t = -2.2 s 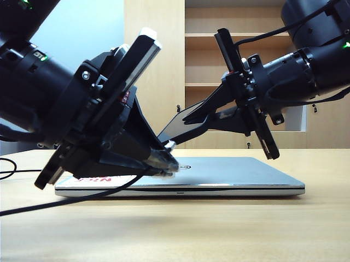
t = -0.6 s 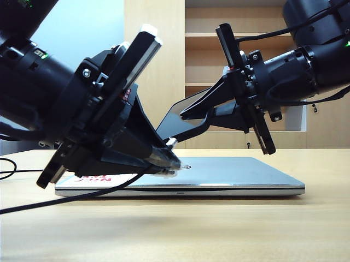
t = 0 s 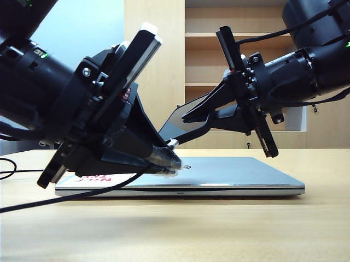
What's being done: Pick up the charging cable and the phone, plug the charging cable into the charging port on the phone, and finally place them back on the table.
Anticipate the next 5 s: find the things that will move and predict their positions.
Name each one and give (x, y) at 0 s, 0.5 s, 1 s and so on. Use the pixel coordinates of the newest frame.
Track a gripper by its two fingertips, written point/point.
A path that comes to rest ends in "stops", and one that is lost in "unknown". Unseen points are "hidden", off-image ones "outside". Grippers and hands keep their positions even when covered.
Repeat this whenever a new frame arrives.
black smartphone: (188, 121) (187, 120) (186, 116) (186, 116) (185, 117) (185, 118) (185, 119) (182, 118) (188, 114) (236, 109) (299, 111)
black charging cable: (94, 193) (94, 192) (94, 189) (94, 191) (94, 194) (94, 196) (94, 195) (95, 197) (100, 195) (127, 193) (164, 201)
robot's left gripper: (176, 166)/(180, 163) (176, 165)/(180, 162) (177, 161)/(181, 157) (175, 165)/(179, 162) (174, 165)/(178, 162) (173, 169)/(177, 167) (175, 164)/(179, 161) (176, 163)/(179, 161) (168, 146)/(197, 120) (190, 55)/(191, 53) (140, 50)/(142, 48)
robot's right gripper: (181, 120)/(183, 124) (182, 119)/(184, 123) (181, 114)/(183, 117) (181, 114)/(183, 118) (180, 114)/(182, 117) (179, 115)/(181, 119) (180, 116)/(181, 120) (180, 117)/(182, 121) (182, 113)/(184, 116) (231, 105)/(233, 108) (301, 101)/(304, 104)

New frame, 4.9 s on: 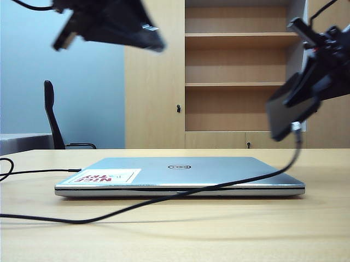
black smartphone: (293, 108) (313, 126) (314, 161) (316, 169) (319, 178) stops
black charging cable: (161, 200) (170, 204) (165, 209) (165, 211) stops
robot's left gripper: (158, 49)/(161, 47) (97, 37)/(99, 36) (97, 38)/(99, 36) (96, 39)/(99, 37) (79, 45)/(82, 44) (53, 80)/(55, 79) (35, 93)/(37, 92) (37, 111)/(39, 110) (15, 69)/(18, 68) outside outside
robot's right gripper: (289, 105)/(291, 107) (304, 130)/(306, 132) (304, 162)/(309, 165) (317, 146)/(340, 156) (332, 66)/(332, 66) outside outside outside stops

